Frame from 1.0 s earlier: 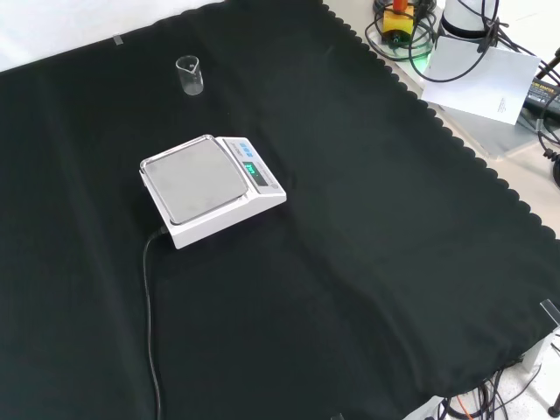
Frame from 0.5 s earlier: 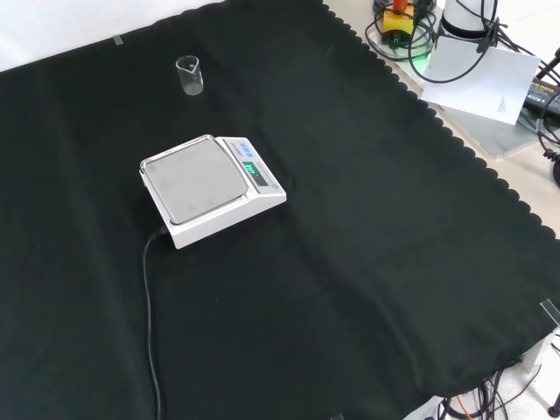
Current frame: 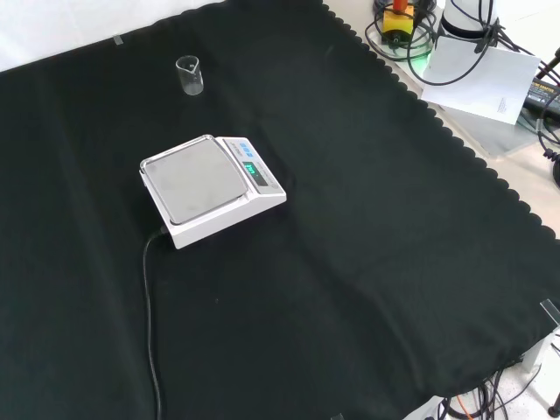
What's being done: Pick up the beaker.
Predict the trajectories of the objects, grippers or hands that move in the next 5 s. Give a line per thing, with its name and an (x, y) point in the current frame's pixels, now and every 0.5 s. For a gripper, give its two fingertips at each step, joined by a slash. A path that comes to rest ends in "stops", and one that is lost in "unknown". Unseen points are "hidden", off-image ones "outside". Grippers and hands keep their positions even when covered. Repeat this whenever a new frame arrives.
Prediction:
black and white robot gripper: outside outside (202, 2)/(250, 11) (186, 9)/(231, 17) (173, 12)/(214, 20) (164, 27)/(202, 34) (162, 45)/(197, 52) (162, 59)/(193, 67) (162, 67)/(195, 73) (163, 74)/(196, 78) (164, 81)/(198, 81)

